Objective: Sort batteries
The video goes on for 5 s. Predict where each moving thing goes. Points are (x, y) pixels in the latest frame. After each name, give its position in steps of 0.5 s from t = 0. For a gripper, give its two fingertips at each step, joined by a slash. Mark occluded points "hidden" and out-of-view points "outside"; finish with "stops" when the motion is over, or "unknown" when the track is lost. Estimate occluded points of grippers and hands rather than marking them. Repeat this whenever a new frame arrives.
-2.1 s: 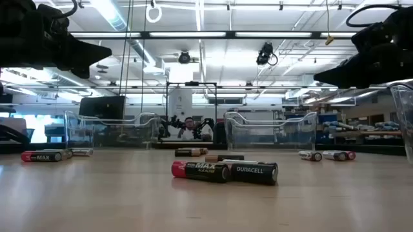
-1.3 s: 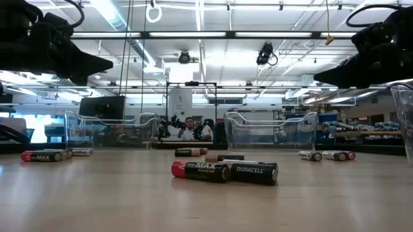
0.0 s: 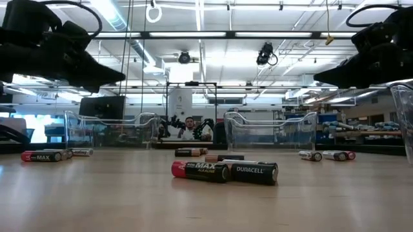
black and copper Duracell battery: (225, 159) (225, 159) (225, 159) (225, 159) (225, 159) (225, 159) (225, 159) (229, 158) (253, 135) (308, 53) (296, 18)
robot's left gripper: (125, 76)/(125, 76) (121, 35)/(121, 35) (150, 31)/(149, 30) (193, 79)/(191, 76) (228, 138)/(223, 134) (215, 160)/(212, 161) (217, 162)/(214, 164) (226, 166)/(225, 166) (257, 129)/(257, 128) (305, 51)/(306, 48) (288, 19)/(288, 15)
robot's right gripper: (314, 79)/(314, 79) (314, 79)/(314, 79) (314, 79)/(314, 79) (314, 79)/(314, 79) (314, 78)/(313, 78) (314, 78)/(313, 78) (314, 78)/(313, 78) (314, 78)/(313, 78) (314, 78)/(313, 78) (314, 78)/(313, 78) (312, 58)/(312, 59)

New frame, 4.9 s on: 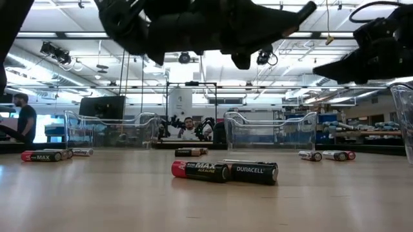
black and copper Duracell battery: (299, 19) (281, 12) (263, 5) (263, 1) hidden hidden hidden hidden hidden hidden hidden
robot's left gripper: (295, 23)/(295, 18) (268, 9)/(269, 4) (261, 9)/(261, 5) (262, 3)/outside outside outside outside outside (272, 18)/(275, 10) (265, 26)/(267, 20) (239, 16)/(240, 10)
robot's right gripper: (313, 70)/(312, 70) (317, 29)/(316, 29) (299, 0)/(294, 11) outside outside outside outside outside outside outside outside

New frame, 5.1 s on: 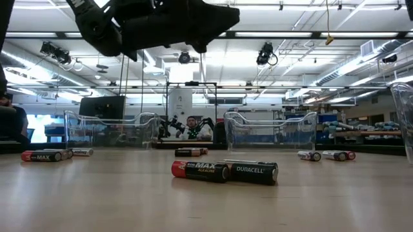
clear plastic bin: (406, 122) (406, 122) (398, 126) (397, 126) (397, 126) (397, 126) (399, 125) (403, 124) stops
robot's left gripper: (238, 19)/(238, 13) (237, 20)/(237, 14) (237, 20)/(237, 14) (237, 20)/(237, 14) (228, 11)/(228, 5) (213, 43)/(213, 43) (191, 68)/(191, 68) (188, 67)/(188, 67) (187, 72)/(187, 72) (186, 78)/(186, 78) (186, 79)/(186, 79)
robot's right gripper: outside outside outside outside outside (349, 76)/(348, 76) (378, 100)/(378, 100) (403, 85)/(403, 86) (307, 85)/(311, 89) (298, 133)/(309, 132) (296, 149)/(308, 148)

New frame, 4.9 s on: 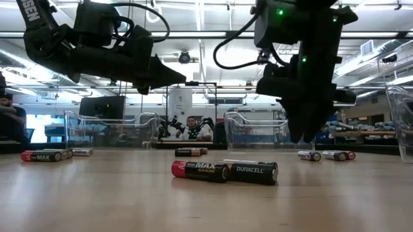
silver and black battery: (309, 156) (309, 156) (308, 156) (267, 105) (265, 123) (264, 140) (264, 145) stops
robot's right gripper: (295, 143)/(307, 143) (297, 160)/(307, 158) (292, 155)/(296, 155) (255, 104)/(258, 105) (253, 114)/(255, 114) (258, 143)/(261, 143) (258, 148)/(261, 148) (263, 122)/(265, 122) (252, 101)/(252, 101) (242, 103)/(243, 103) (234, 100)/(234, 100)

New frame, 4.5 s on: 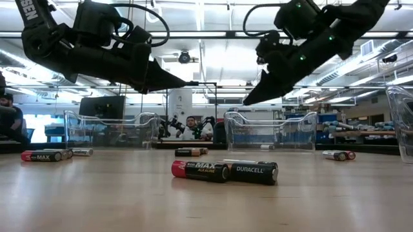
robot's left gripper: (185, 84)/(185, 84) (185, 85)/(185, 85) (185, 85)/(185, 85) (185, 85)/(185, 85) (185, 86)/(185, 86) (195, 97)/(195, 97) (192, 101)/(191, 101) (185, 112)/(185, 112) (180, 117)/(180, 116) (187, 132)/(188, 133) (184, 136)/(185, 137)
robot's right gripper: (242, 103)/(243, 103) (234, 100)/(234, 100) (233, 96)/(233, 96) (230, 91)/(230, 91) (232, 99)/(232, 99) (235, 116)/(235, 116) (245, 123)/(245, 123) (250, 111)/(250, 111) stops

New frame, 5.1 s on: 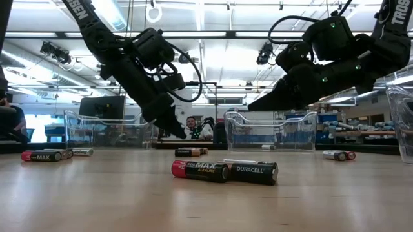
red and black battery: (191, 150) (191, 150) (191, 150) (191, 150) (192, 144) (184, 114) (141, 101) (125, 118) (125, 130) (122, 141) (122, 143)
robot's left gripper: (183, 136)/(184, 138) (184, 145)/(185, 148) (186, 149)/(186, 152) (188, 155)/(188, 156) (187, 149)/(187, 150) (186, 107)/(186, 107) (130, 102)/(132, 102) (115, 118)/(117, 118) (122, 131)/(123, 131) (118, 140)/(119, 140) (117, 139)/(120, 140)

